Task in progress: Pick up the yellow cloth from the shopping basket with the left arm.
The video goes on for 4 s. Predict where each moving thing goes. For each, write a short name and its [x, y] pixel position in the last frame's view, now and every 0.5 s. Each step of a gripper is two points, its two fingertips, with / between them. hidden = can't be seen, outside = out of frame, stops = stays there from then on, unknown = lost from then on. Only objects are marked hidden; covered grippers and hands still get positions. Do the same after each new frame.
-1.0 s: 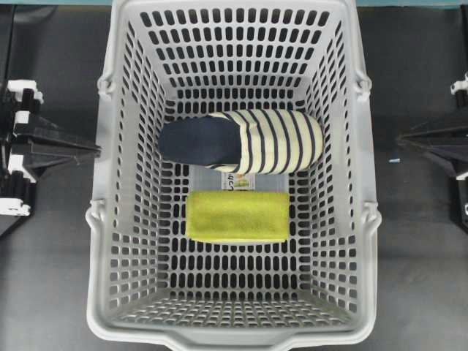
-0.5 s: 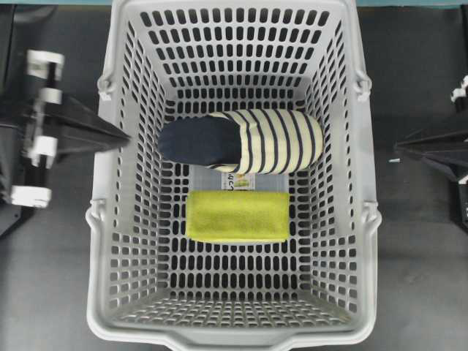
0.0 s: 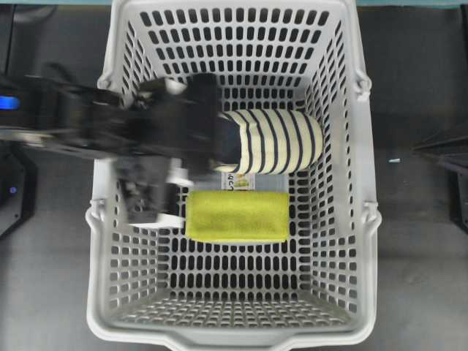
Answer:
yellow cloth: [237, 216] [237, 216] [237, 216] [236, 217] [235, 213] [243, 188] [239, 171] stops
robot's left gripper: [229, 172]/[229, 178] [249, 183]/[247, 215] [257, 193]/[254, 245] [250, 203]/[248, 241] [257, 210]/[256, 224] [264, 174]/[262, 191] [259, 167]/[258, 184] stops
robot's right gripper: [432, 157]/[431, 146] [438, 177]/[433, 119] stops

